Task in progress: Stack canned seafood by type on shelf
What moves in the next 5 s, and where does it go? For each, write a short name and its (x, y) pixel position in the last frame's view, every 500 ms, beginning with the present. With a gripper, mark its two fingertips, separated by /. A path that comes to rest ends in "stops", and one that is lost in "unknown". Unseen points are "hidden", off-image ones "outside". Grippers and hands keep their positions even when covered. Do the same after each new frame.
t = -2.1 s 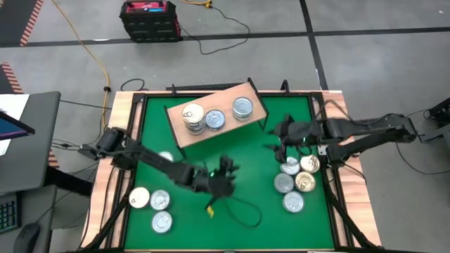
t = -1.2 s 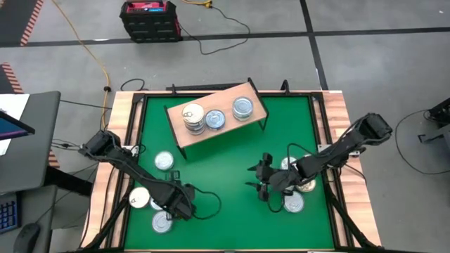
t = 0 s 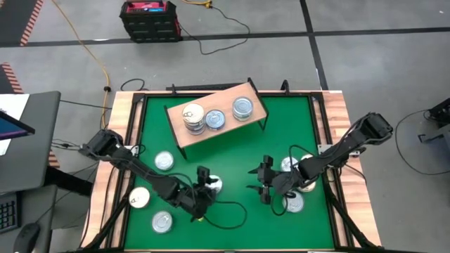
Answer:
pink-labeled seafood can: (213, 184) (215, 183) (223, 182) (230, 180) (233, 180) (233, 178) (234, 170) (234, 161) (234, 149) (232, 133) (236, 139)
robot's left gripper: (218, 181)/(217, 190) (200, 185)/(200, 194) (217, 179)/(218, 188) (217, 177)/(219, 186) (224, 177)/(225, 185) (226, 174)/(226, 183) (228, 167)/(228, 176) (227, 160)/(228, 169) (225, 145)/(228, 154) (224, 130)/(228, 138) (223, 124)/(228, 132)
robot's right gripper: (247, 187)/(248, 173) (243, 188)/(245, 174) (242, 189)/(243, 176) (243, 185)/(245, 172) (240, 186)/(241, 174) (239, 184)/(240, 172) (242, 178)/(243, 165) (242, 170)/(242, 157) (241, 154)/(242, 140) (239, 139)/(240, 125) (240, 124)/(241, 110)

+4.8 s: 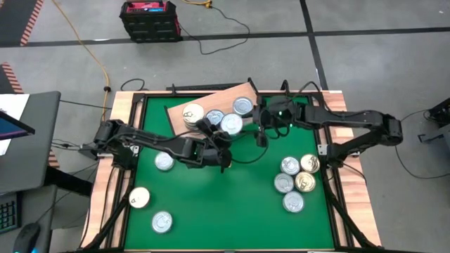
pink-labeled seafood can: (231, 124) (244, 161) (245, 194) (229, 218) (217, 231) (213, 233) (213, 231) (212, 230) (219, 211) (226, 192) (233, 176)
robot's left gripper: (223, 124)/(227, 132) (223, 124)/(228, 132) (230, 172)/(232, 181) (209, 206)/(210, 216) (205, 238)/(207, 250) (203, 221)/(207, 233) (197, 232)/(198, 245) (205, 231)/(209, 243) (212, 214)/(216, 225) (202, 205)/(205, 216) (210, 196)/(211, 206)
robot's right gripper: (240, 130)/(240, 116) (240, 128)/(239, 115) (255, 165)/(254, 153) (260, 197)/(258, 184) (252, 204)/(250, 191) (248, 204)/(246, 190) (247, 210)/(245, 196) (245, 208)/(243, 195) (242, 213)/(237, 198) (233, 205)/(227, 192) (235, 185)/(228, 173)

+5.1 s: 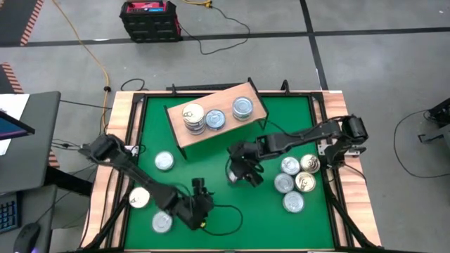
pink-labeled seafood can: (235, 174) (238, 167) hidden hidden hidden hidden hidden hidden hidden hidden (216, 120)
robot's left gripper: (214, 195)/(214, 205) (209, 180)/(209, 190) (208, 179)/(208, 188) (208, 178)/(208, 187) (208, 171)/(209, 181) (203, 189)/(202, 199) (198, 189)/(196, 200) (197, 184)/(196, 195) stops
robot's right gripper: (237, 180)/(229, 169) (241, 171)/(232, 161) (243, 171)/(234, 161) (241, 169)/(236, 163) (233, 161)/(228, 155) (225, 135)/(221, 127) (217, 117)/(215, 109) (215, 115)/(213, 107) (215, 118)/(213, 110) (215, 120)/(214, 112) (217, 123)/(215, 116)

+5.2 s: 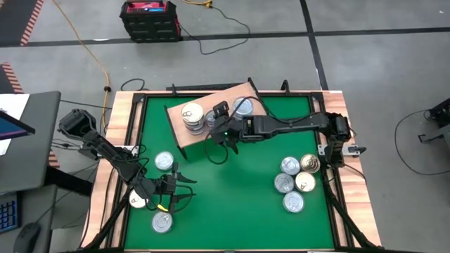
robot's left gripper: (197, 184)/(196, 194) (197, 184)/(196, 194) (197, 184)/(196, 194) (197, 184)/(196, 194) (197, 184)/(196, 194) (196, 182)/(196, 192) (196, 182)/(196, 192) (193, 187)/(193, 196) (168, 177)/(170, 185) (162, 156)/(166, 163) (160, 153)/(162, 160)
robot's right gripper: (216, 122)/(214, 116) (216, 115)/(214, 109) (215, 121)/(213, 114) (215, 128)/(212, 115) (217, 126)/(213, 114) (219, 127)/(215, 114) (221, 129)/(217, 116) (222, 166)/(220, 150) (227, 188)/(226, 173) stops

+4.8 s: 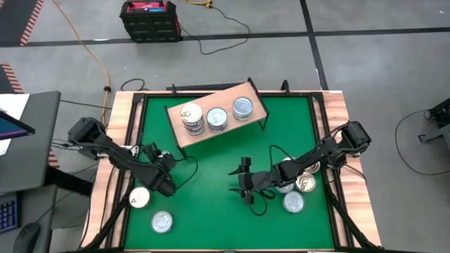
green-labeled silver seafood can: (164, 161) (175, 163) (191, 174) (200, 181) (200, 181) (213, 181) (221, 182) (219, 182) (220, 183) (220, 185) (224, 184)
robot's left gripper: (160, 152)/(164, 159) (172, 159)/(174, 166) (194, 171)/(196, 179) (213, 181)/(213, 190) (188, 180)/(189, 188) (201, 179)/(201, 188) (210, 184)/(210, 192) (211, 178)/(211, 187) (209, 182)/(210, 190) (215, 182)/(216, 190) (212, 185)/(213, 193)
robot's right gripper: (229, 189)/(228, 174) (229, 189)/(228, 174) (229, 189)/(228, 174) (232, 189)/(231, 174) (226, 187)/(226, 172) (226, 188)/(226, 175) (232, 189)/(232, 175) (226, 189)/(226, 175) (231, 188)/(231, 175) (226, 190)/(226, 176) (218, 186)/(217, 172)

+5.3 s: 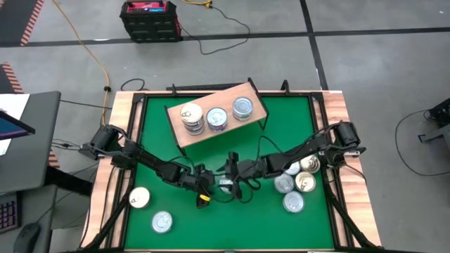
green-labeled silver seafood can: (228, 184) (233, 183) (232, 183) (229, 187) (226, 189) (224, 189) (225, 188) (225, 188) (229, 188) (238, 190) (234, 188)
robot's left gripper: (211, 188)/(212, 195) (211, 190)/(211, 199) (220, 186)/(221, 195) (218, 184)/(218, 192) (215, 183)/(215, 191) (215, 185)/(216, 193) (214, 187)/(214, 195) (214, 187)/(215, 195) (214, 188)/(214, 196) (216, 189)/(216, 198) (220, 191)/(220, 199)
robot's right gripper: (217, 186)/(216, 171) (236, 174)/(236, 160) (241, 176)/(241, 162) (239, 190)/(237, 176) (236, 196)/(236, 182) (230, 194)/(229, 180) (229, 190)/(228, 176) (232, 188)/(232, 174) (235, 188)/(235, 175) (240, 188)/(241, 175) (240, 188)/(241, 174)

